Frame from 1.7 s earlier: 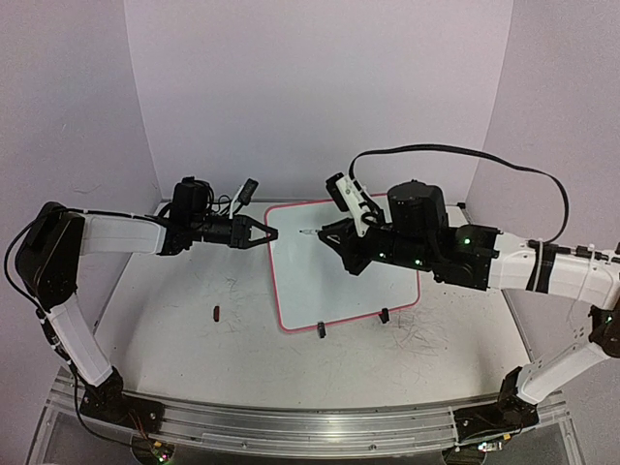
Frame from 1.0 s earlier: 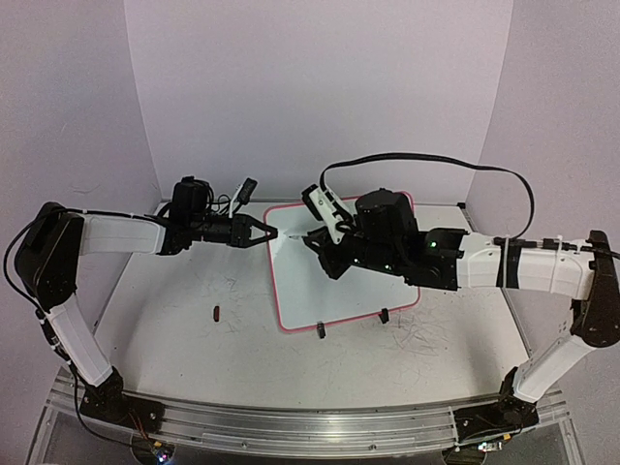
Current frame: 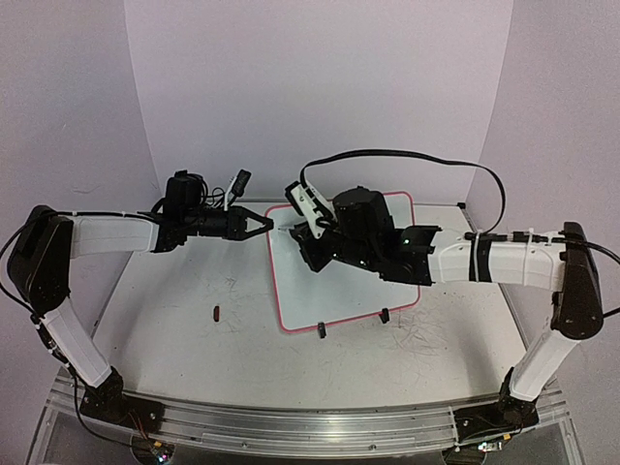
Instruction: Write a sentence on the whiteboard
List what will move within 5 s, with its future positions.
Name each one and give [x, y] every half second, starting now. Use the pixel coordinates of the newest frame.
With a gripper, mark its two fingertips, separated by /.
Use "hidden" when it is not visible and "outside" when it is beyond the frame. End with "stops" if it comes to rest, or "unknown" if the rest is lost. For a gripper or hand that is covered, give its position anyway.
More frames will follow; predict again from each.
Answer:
whiteboard marker: [294, 231] [291, 230] [290, 230] [289, 234] [289, 242] [288, 250] [289, 251] [295, 232] [295, 236] [295, 237] [291, 242]
robot's right gripper: [293, 233]/[295, 231] [290, 233]/[293, 231] [290, 232]/[293, 230] [290, 232]/[293, 230] [291, 236]/[293, 234] [290, 248]/[292, 246] [290, 251]/[292, 249] [296, 234]/[299, 232] [298, 239]/[301, 237] [298, 239]/[301, 237] [293, 244]/[295, 242]

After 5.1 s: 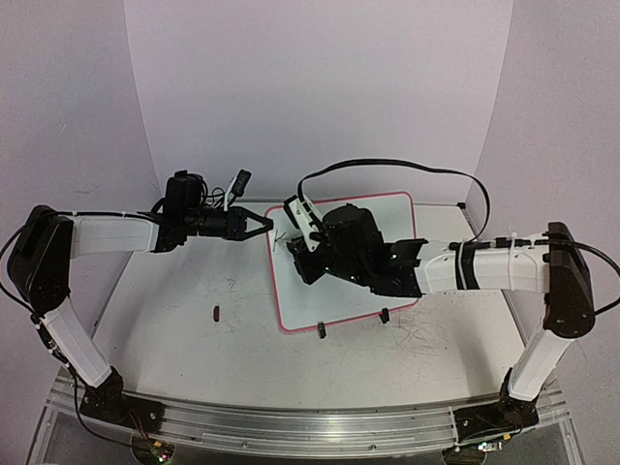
whiteboard marker: [290, 244] [289, 244] [294, 246] [298, 240] [301, 235] [303, 232] [301, 234] [304, 236] [302, 239] [301, 239] [301, 246]
robot's right gripper: [291, 245]/[293, 243] [290, 245]/[293, 243] [298, 252]/[301, 250] [300, 247]/[303, 246] [305, 231]/[308, 229] [301, 236]/[304, 234] [302, 236]/[304, 234] [304, 238]/[307, 236] stops

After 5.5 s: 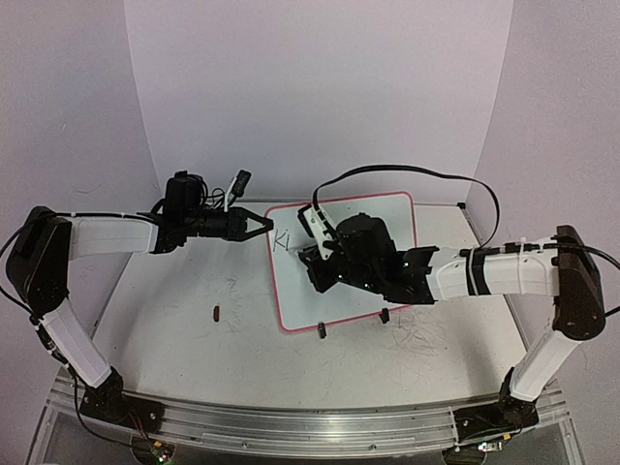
whiteboard marker: [301, 254] [306, 244] [307, 237] [307, 237] [306, 239] [306, 241] [305, 243] [305, 244] [308, 239] [312, 243] [315, 248]
robot's right gripper: [302, 255]/[305, 253] [307, 245]/[310, 243] [308, 239]/[310, 237] [307, 238]/[310, 236] [307, 241]/[310, 239] [307, 247]/[310, 246] [306, 251]/[309, 250] [307, 244]/[310, 242] [310, 238]/[313, 237] [314, 244]/[317, 242] [314, 251]/[317, 249]

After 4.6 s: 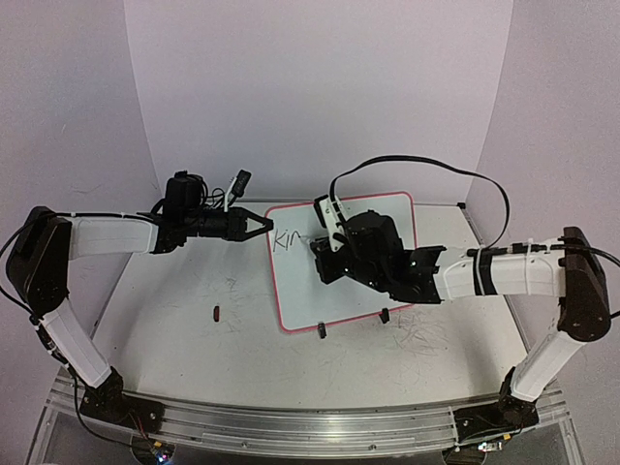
whiteboard marker: [313, 244] [315, 247] [320, 239] [322, 239] [321, 239] [318, 245] [318, 246] [322, 242] [325, 226] [325, 235] [325, 246]
robot's right gripper: [314, 245]/[317, 244] [314, 251]/[317, 249] [321, 241]/[324, 240] [322, 241]/[325, 240] [321, 240]/[324, 239] [317, 245]/[320, 244] [318, 251]/[321, 249] [323, 244]/[326, 243] [326, 227]/[329, 226] [325, 235]/[328, 234] [326, 247]/[329, 246]

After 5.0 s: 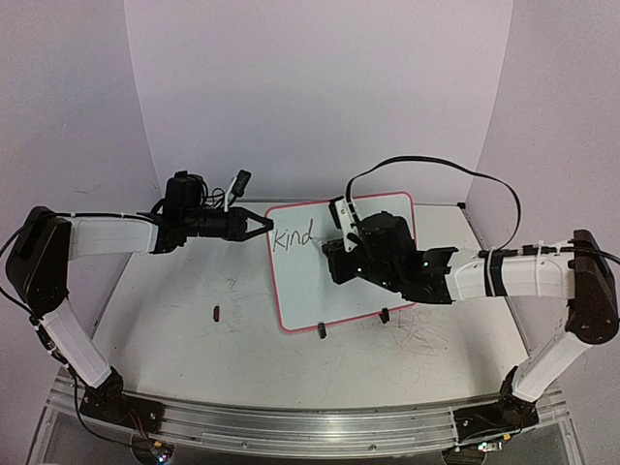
whiteboard marker: [325, 246] [333, 242] [330, 239] [329, 237] [329, 239] [328, 247] [329, 239] [332, 235] [333, 240] [335, 245] [340, 242]
robot's right gripper: [326, 247]/[329, 246] [335, 243]/[338, 242] [330, 241]/[332, 239] [330, 237]/[332, 236] [330, 241]/[333, 240] [329, 248]/[332, 247] [331, 240]/[334, 239] [334, 235]/[337, 234] [335, 241]/[338, 240] [335, 246]/[338, 245] [340, 245]/[343, 244]

